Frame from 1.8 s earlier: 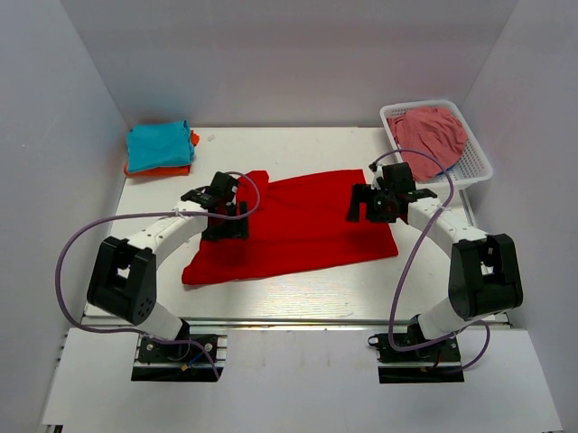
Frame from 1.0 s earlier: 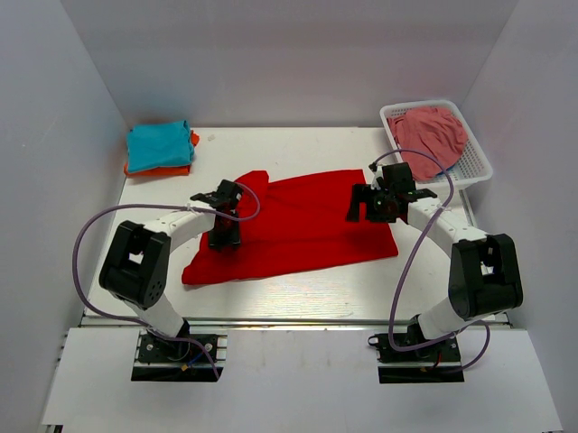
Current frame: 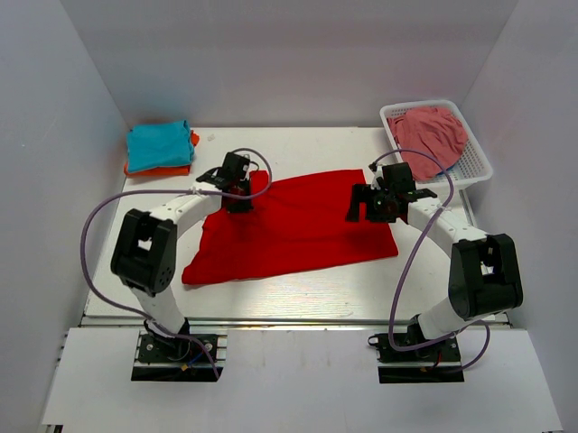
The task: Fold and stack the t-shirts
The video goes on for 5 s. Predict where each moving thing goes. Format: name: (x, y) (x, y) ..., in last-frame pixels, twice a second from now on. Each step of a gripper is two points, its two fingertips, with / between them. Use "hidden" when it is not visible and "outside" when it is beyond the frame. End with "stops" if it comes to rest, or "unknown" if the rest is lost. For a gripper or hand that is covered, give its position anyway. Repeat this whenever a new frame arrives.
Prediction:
red t-shirt: (293, 227) (293, 227) (293, 227) (292, 225) (289, 215) (286, 207) (286, 207) (286, 207) (286, 207) (286, 206) (275, 185)
robot's left gripper: (247, 211)/(247, 211) (243, 198)/(268, 200) (249, 187)/(273, 194) (246, 195)/(254, 197) (238, 171)/(238, 171) (214, 167)/(238, 174) (191, 193)/(220, 190) (173, 271)/(199, 257) (180, 258)/(203, 241) (200, 245)/(200, 245) (172, 155)/(172, 155)
robot's right gripper: (347, 219)/(370, 219) (347, 219)/(371, 219) (348, 220)/(372, 221) (347, 229)/(370, 230) (344, 223)/(367, 225) (343, 219)/(366, 222) (353, 207)/(378, 210) (376, 241)/(402, 250) (370, 235)/(388, 242) (373, 237)/(373, 237) (384, 161)/(384, 161)

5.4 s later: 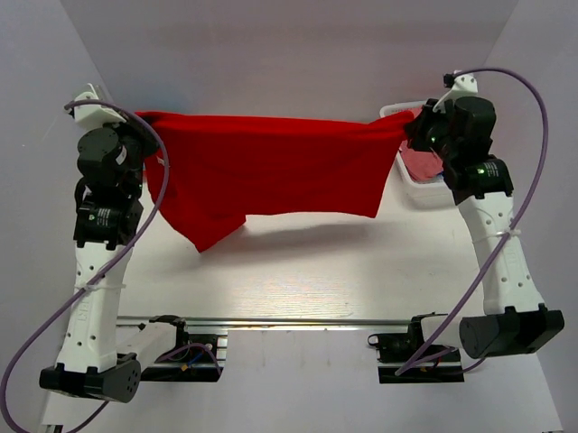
red t-shirt: (266, 169) (272, 157) (288, 97) (284, 146) (279, 188) (280, 200) (280, 213) (278, 219) (278, 219) (278, 219) (272, 218)
robot's left gripper: (145, 117)/(145, 117) (152, 96)/(152, 96) (177, 30)/(177, 30) (191, 130)/(191, 130) (203, 217)/(203, 217) (198, 253)/(198, 253) (196, 276)/(196, 276) (178, 269)/(201, 249) (200, 237)/(223, 222) (206, 245)/(228, 232) (194, 247)/(216, 231)
robot's right gripper: (408, 126)/(408, 126) (408, 108)/(408, 108) (410, 52)/(410, 52) (386, 136)/(386, 136) (373, 204)/(373, 204) (387, 220)/(387, 220) (386, 237)/(396, 240) (387, 228)/(413, 236) (373, 220)/(389, 222) (381, 218)/(381, 218) (381, 215)/(381, 215)

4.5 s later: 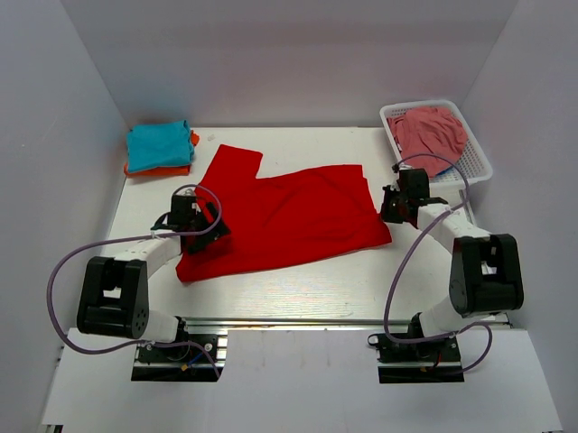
robot's left gripper: (206, 245)/(228, 232) (193, 248)/(215, 231) (189, 232)/(213, 218) (195, 150)/(220, 143) (197, 150)/(220, 146) (211, 150)/(218, 149) (216, 150)/(216, 150) (217, 150)/(217, 150) (218, 143)/(218, 143) (215, 167)/(215, 167) (218, 215)/(218, 215)
robot's right gripper: (381, 216)/(381, 216) (381, 216)/(381, 216) (363, 194)/(388, 196) (350, 153)/(374, 152) (343, 152)/(366, 150) (342, 152)/(364, 150) (333, 163)/(354, 162) (347, 167)/(347, 167) (345, 152)/(345, 152) (347, 151)/(347, 151) (354, 158)/(354, 158)

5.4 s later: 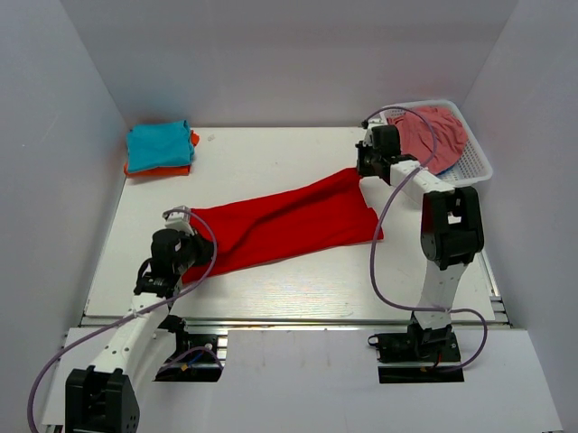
robot's left gripper: (216, 244)/(216, 244) (215, 257)/(215, 257) (199, 263)/(219, 253) (193, 245)/(217, 232) (212, 249)/(233, 241) (214, 253)/(231, 248) (220, 252)/(226, 251) (228, 245)/(228, 245) (217, 236)/(241, 236) (200, 220)/(228, 214) (218, 239)/(244, 232)
robot's right gripper: (359, 168)/(359, 168) (365, 184)/(365, 184) (369, 201)/(395, 204) (337, 189)/(360, 187) (327, 209)/(349, 209) (328, 208)/(350, 209) (327, 208)/(349, 209) (327, 208)/(349, 209) (327, 209)/(349, 210) (328, 207)/(350, 207) (327, 198)/(349, 197)

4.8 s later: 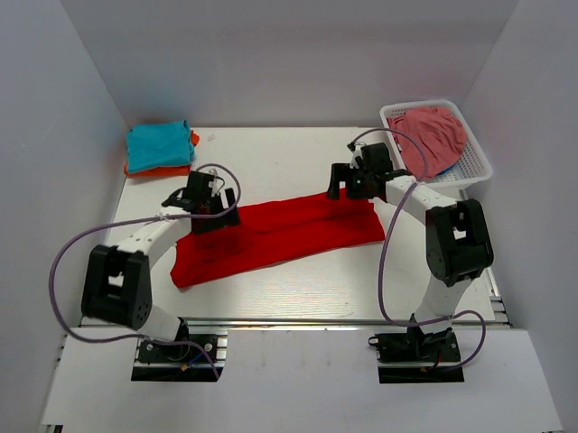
red t-shirt: (275, 234) (279, 219) (291, 204) (289, 206) (291, 207) (291, 207) (291, 207) (291, 207) (291, 206) (290, 193) (289, 179)
robot's left gripper: (214, 229)/(240, 223) (222, 213)/(247, 206) (278, 148)/(296, 148) (294, 146)/(310, 147) (285, 74)/(306, 79) (252, 191)/(276, 189) (248, 270)/(270, 268) (269, 277)/(271, 277) (271, 277)/(271, 277) (279, 241)/(279, 241) (269, 200)/(269, 200)
robot's right gripper: (327, 196)/(349, 195) (332, 204)/(354, 205) (295, 278)/(309, 266) (292, 286)/(304, 271) (294, 258)/(311, 242) (319, 250)/(345, 246) (318, 276)/(338, 273) (325, 280)/(325, 280) (325, 273)/(325, 273) (319, 230)/(319, 230) (316, 192)/(316, 192)

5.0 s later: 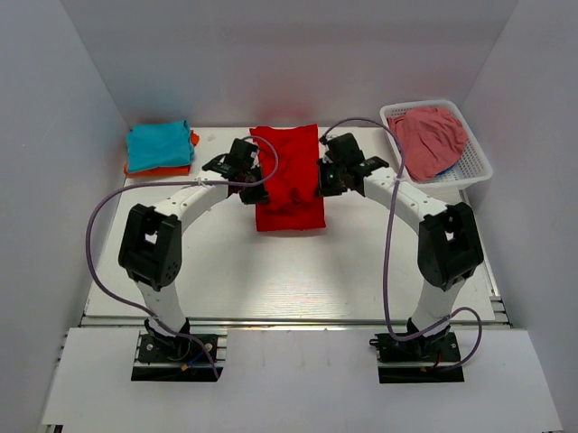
red t-shirt: (289, 179) (289, 176) (287, 173) (284, 170) (284, 170) (284, 170) (284, 182) (286, 201) (289, 219) (289, 221) (290, 215)
robot's left gripper: (269, 202)/(269, 202) (269, 187)/(269, 187) (266, 174)/(270, 171) (238, 167)/(257, 154) (241, 210)/(264, 206) (248, 212)/(257, 212) (257, 212)/(257, 212) (255, 247)/(255, 247) (254, 238)/(254, 238) (253, 216)/(253, 216) (257, 193)/(257, 193)
robot's right gripper: (317, 194)/(317, 194) (314, 178)/(314, 178) (297, 162)/(310, 164) (305, 145)/(325, 149) (310, 202)/(330, 204) (305, 212)/(318, 214) (310, 216)/(310, 216) (325, 254)/(325, 254) (333, 232)/(333, 232) (330, 212)/(330, 212) (327, 189)/(327, 189)

